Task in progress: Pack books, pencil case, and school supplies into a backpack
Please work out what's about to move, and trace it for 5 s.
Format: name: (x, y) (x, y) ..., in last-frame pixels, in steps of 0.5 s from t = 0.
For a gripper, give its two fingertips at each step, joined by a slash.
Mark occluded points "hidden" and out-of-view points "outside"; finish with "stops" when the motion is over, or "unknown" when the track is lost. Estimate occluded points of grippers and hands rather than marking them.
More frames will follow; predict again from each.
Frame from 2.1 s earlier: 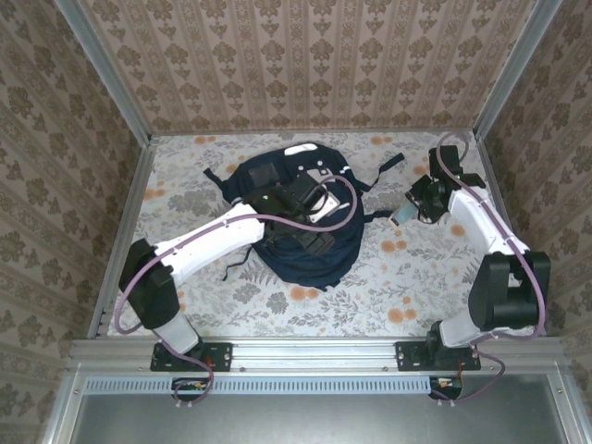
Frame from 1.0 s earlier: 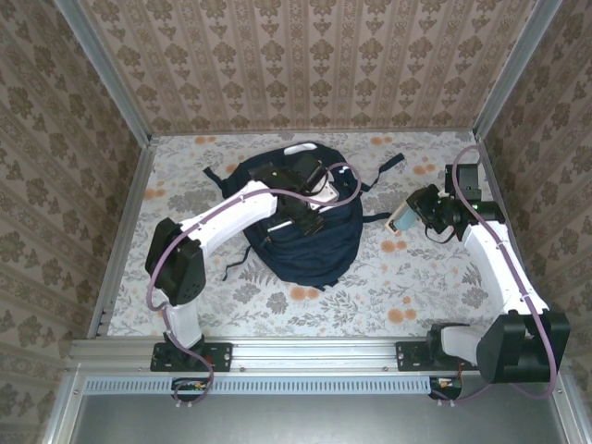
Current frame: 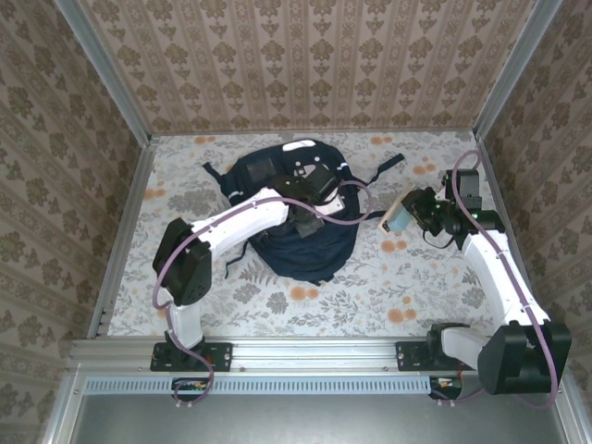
navy blue backpack: (295, 207) (302, 209) (309, 211) (312, 212) (316, 213) (317, 214) (317, 212) (317, 212) (318, 212) (320, 212) (327, 211)
light blue pencil case: (398, 210) (362, 207) (340, 206) (332, 205) (331, 205) (332, 203) (327, 203) hidden hidden hidden hidden
left gripper: (304, 236)/(321, 226) (312, 219)/(325, 207) (319, 210)/(332, 197) (323, 207)/(335, 195) (322, 206)/(334, 194) (322, 205)/(333, 193) (321, 201)/(331, 187) (305, 195)/(310, 174) (288, 207)/(285, 192) (294, 211)/(291, 199) (299, 213)/(296, 202)
right gripper: (412, 216)/(401, 202) (377, 217)/(369, 202) (354, 217)/(349, 203) (344, 216)/(342, 203) (347, 217)/(342, 203) (339, 218)/(339, 205) (342, 211)/(344, 200) (368, 224)/(376, 210) (345, 233)/(352, 219) (335, 232)/(340, 220) (330, 231)/(336, 219)

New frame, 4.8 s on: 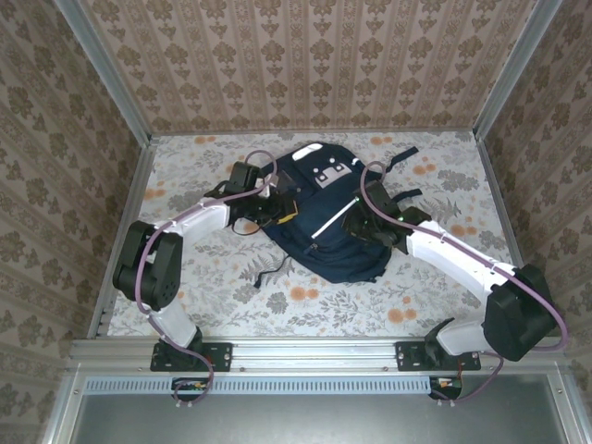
navy blue backpack: (325, 211) (330, 210) (334, 210) (334, 210) (334, 210) (334, 210) (334, 209) (322, 208) (310, 208) stops
left gripper: (297, 213)/(294, 202) (303, 213)/(300, 202) (307, 213)/(303, 203) (307, 213)/(303, 203) (307, 213)/(303, 203) (307, 213)/(303, 203) (307, 213)/(303, 203) (287, 203)/(283, 193) (274, 209)/(268, 198) (273, 216)/(266, 205) (274, 218)/(268, 208)
right gripper: (343, 227)/(348, 216) (311, 236)/(318, 224) (289, 240)/(296, 227) (284, 236)/(291, 225) (285, 236)/(291, 226) (289, 238)/(295, 227) (312, 238)/(318, 229) (311, 250)/(311, 234) (295, 252)/(290, 234) (286, 250)/(281, 232) (286, 250)/(281, 232)

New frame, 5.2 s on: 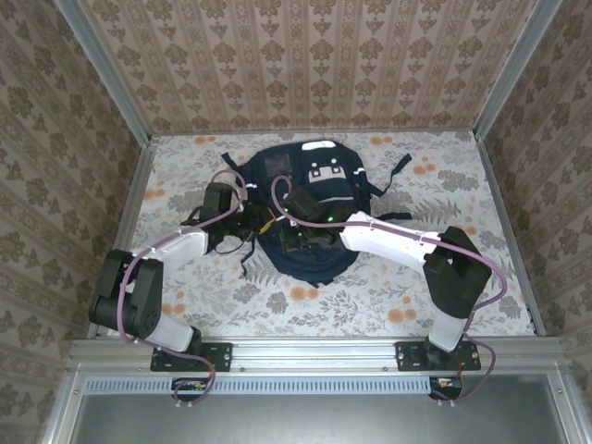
navy blue backpack: (305, 209) (305, 208) (298, 207) (292, 207) (293, 206) (293, 205) (293, 205) (294, 206) (294, 206) (291, 206) (288, 206)
left gripper: (275, 219)/(268, 209) (273, 217)/(265, 208) (255, 209)/(249, 199) (262, 220)/(254, 210) (263, 225)/(256, 216) (260, 226)/(253, 217) (262, 220)/(254, 211) stops
right gripper: (286, 250)/(281, 232) (315, 246)/(313, 228) (312, 241)/(310, 223) (286, 244)/(281, 227) (302, 243)/(297, 226) (321, 242)/(316, 225) (313, 253)/(307, 239) (300, 257)/(295, 243) (305, 252)/(300, 238) (321, 251)/(316, 236) (327, 234)/(322, 219)

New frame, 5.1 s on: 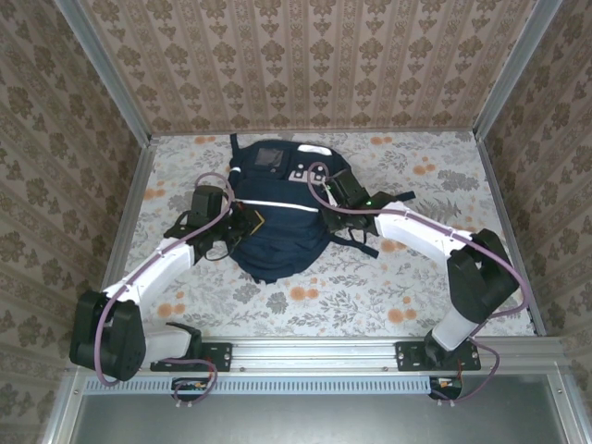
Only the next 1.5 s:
left gripper: (263, 221)/(255, 212) (233, 206)/(225, 191) (154, 232)/(199, 219) (161, 221)/(209, 215)
right gripper: (328, 231)/(324, 216) (363, 213)/(363, 190) (413, 212)/(466, 222) (398, 206)/(447, 207)

